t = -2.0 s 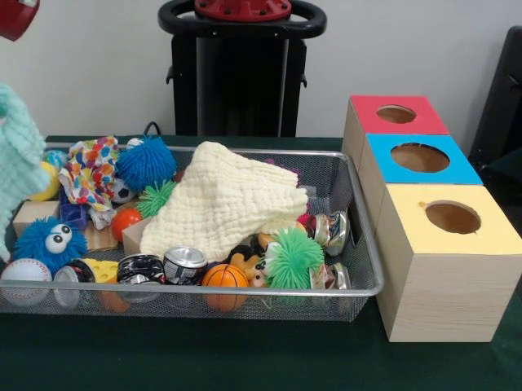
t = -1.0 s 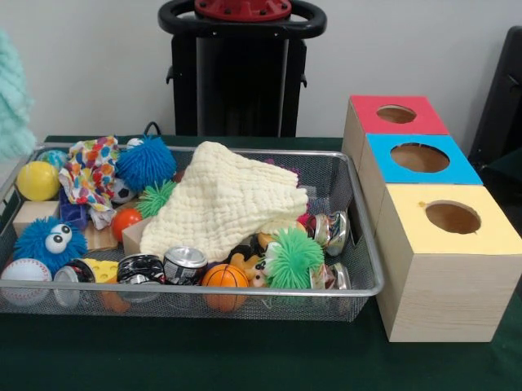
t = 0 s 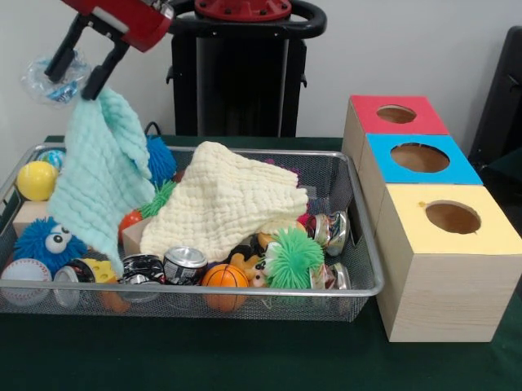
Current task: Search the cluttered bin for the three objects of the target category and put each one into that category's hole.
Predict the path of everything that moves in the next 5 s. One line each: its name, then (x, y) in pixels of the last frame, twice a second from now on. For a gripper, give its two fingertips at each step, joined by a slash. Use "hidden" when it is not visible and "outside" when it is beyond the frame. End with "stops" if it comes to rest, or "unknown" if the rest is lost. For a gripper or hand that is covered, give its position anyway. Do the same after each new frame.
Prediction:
crushed clear plastic bottle: (56, 78) (88, 98) (135, 122) (129, 123) (127, 160) (99, 238) stops
mint green cloth: (101, 175) (121, 184) (159, 200) (158, 201) (163, 218) stops
gripper: (74, 90)/(56, 80) (105, 110)/(88, 102) (149, 131)/(133, 124) (142, 132)/(126, 125) (150, 137)/(125, 121) (144, 137)/(115, 117) (92, 127)/(61, 104) (16, 164)/outside (23, 203)/outside (92, 191)/(62, 180) (93, 193)/(63, 183)

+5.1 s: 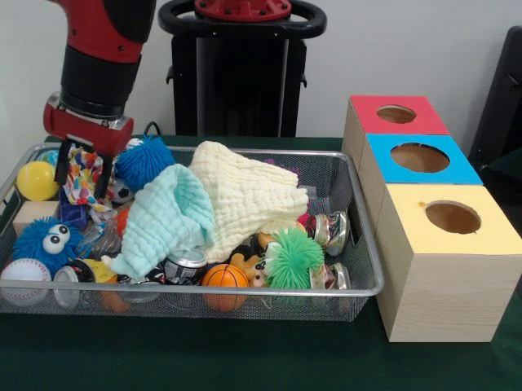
mint green cloth: (165, 220) (165, 220) (166, 221) (166, 221) (166, 221) (167, 221) (168, 221) (167, 225) (158, 226) (147, 226) (147, 226)
purple toy brick: (73, 209) (75, 212) (83, 216) (83, 217) (82, 218) stops
gripper: (90, 194)/(61, 184) (87, 206)/(59, 197) (104, 222)/(76, 215) (108, 228)/(80, 220) (104, 214)/(74, 206) (90, 193)/(57, 184) (113, 221)/(80, 213) (142, 249)/(110, 242) (106, 250)/(74, 242) (64, 236)/(33, 225) (82, 250)/(52, 241)

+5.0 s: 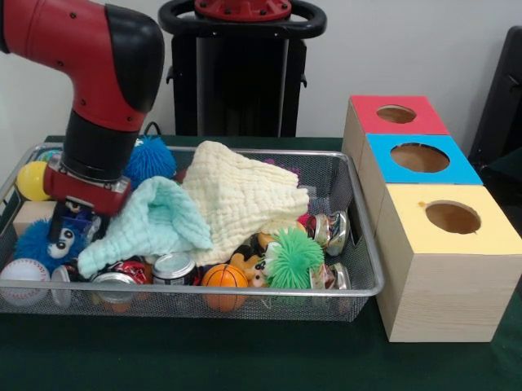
crushed clear plastic bottle: (95, 238) (103, 242) (106, 243) (104, 242) (96, 240) (91, 229) (84, 211) (67, 194) (68, 195) (66, 194) (58, 188)
mint green cloth: (147, 226) (161, 230) (177, 234) (178, 233) (169, 233) (161, 229) stops
gripper: (84, 251)/(53, 242) (107, 257)/(76, 248) (148, 247)/(117, 239) (142, 252)/(113, 245) (115, 259)/(86, 251) (110, 258)/(81, 250) (97, 222)/(68, 212) (78, 205)/(51, 194) (79, 206)/(51, 196) (76, 206)/(48, 196) (66, 201)/(39, 191)

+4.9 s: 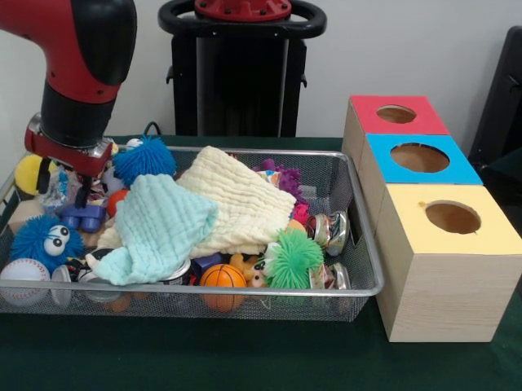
crushed clear plastic bottle: (59, 190) (55, 183) (47, 182) (29, 138) (51, 94) (125, 116) (199, 139) (261, 136) (305, 117) (339, 115) (363, 126)
gripper: (66, 201)/(39, 191) (57, 198)/(43, 193) (47, 192)/(32, 187) (25, 134)/(8, 127) (62, 100)/(45, 92) (149, 126)/(131, 120) (229, 149)/(212, 145) (286, 137)/(269, 134) (330, 112)/(313, 110) (357, 118)/(342, 116) (378, 134)/(364, 132)

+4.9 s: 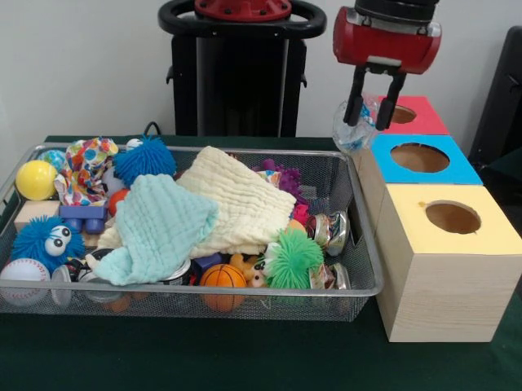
crushed clear plastic bottle: (357, 124) (386, 133) (413, 141) (411, 153) (382, 173) (353, 176) (354, 152) (383, 103) (387, 125) (386, 131) hidden
gripper: (370, 128)/(356, 126) (392, 140)/(378, 138) (426, 144)/(413, 143) (426, 161)/(412, 159) (394, 186)/(379, 184) (357, 189)/(344, 187) (361, 155)/(349, 153) (391, 103)/(379, 100) (391, 125)/(380, 123) (390, 166)/(382, 164) (391, 178)/(391, 178)

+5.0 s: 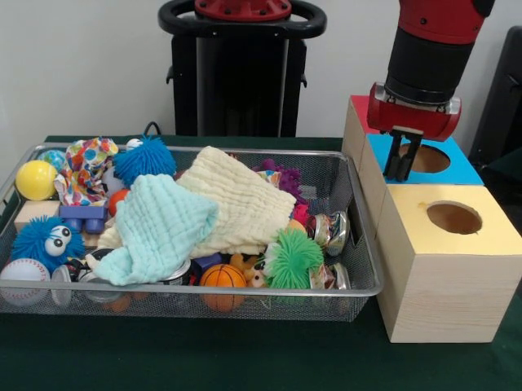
gripper: (390, 178)/(390, 178) (390, 177)/(390, 177) (347, 110)/(347, 110) (170, 22)/(170, 22) outside outside outside outside outside (15, 144)/(15, 144) (43, 153)/(43, 153)

